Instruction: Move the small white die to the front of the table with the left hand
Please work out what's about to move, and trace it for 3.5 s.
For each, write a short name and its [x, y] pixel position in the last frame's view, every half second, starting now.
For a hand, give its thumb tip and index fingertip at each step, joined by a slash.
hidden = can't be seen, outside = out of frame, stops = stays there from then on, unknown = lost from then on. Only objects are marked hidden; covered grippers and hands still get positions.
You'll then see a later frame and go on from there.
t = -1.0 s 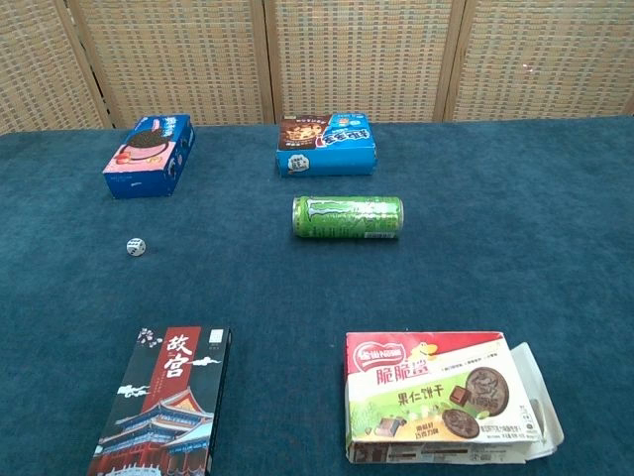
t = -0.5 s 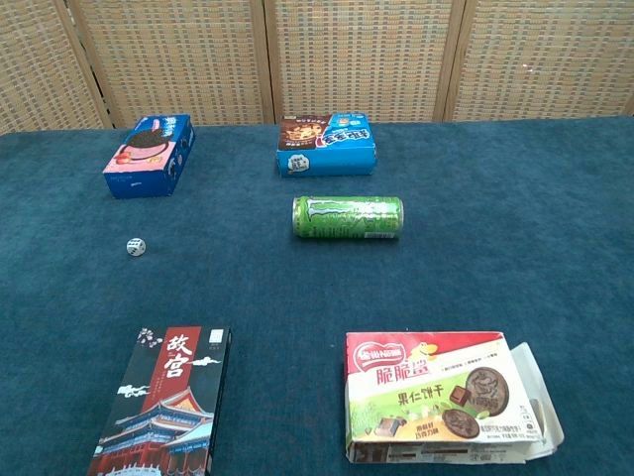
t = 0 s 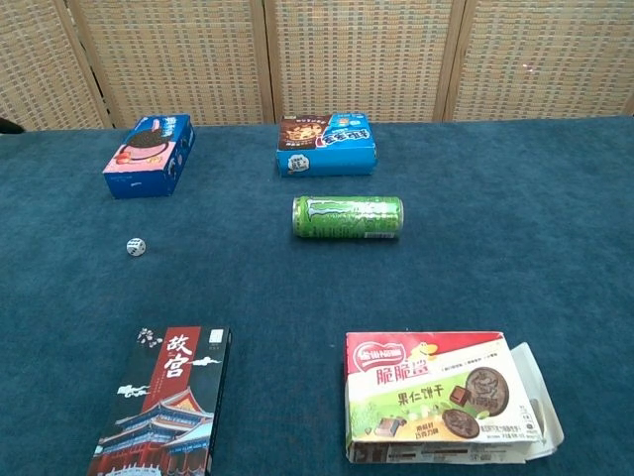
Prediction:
small white die: [136, 247] [136, 247] [136, 247] [135, 247] [133, 231] [141, 159] [220, 244] [342, 311]
left robot hand: [23, 130]/[0, 64] [120, 241]/[138, 207] [138, 249]/[155, 230] [134, 250]/[141, 239] [132, 235]/[138, 223] [124, 145]/[131, 118] [85, 100]/[88, 8] [9, 123]/[0, 45]

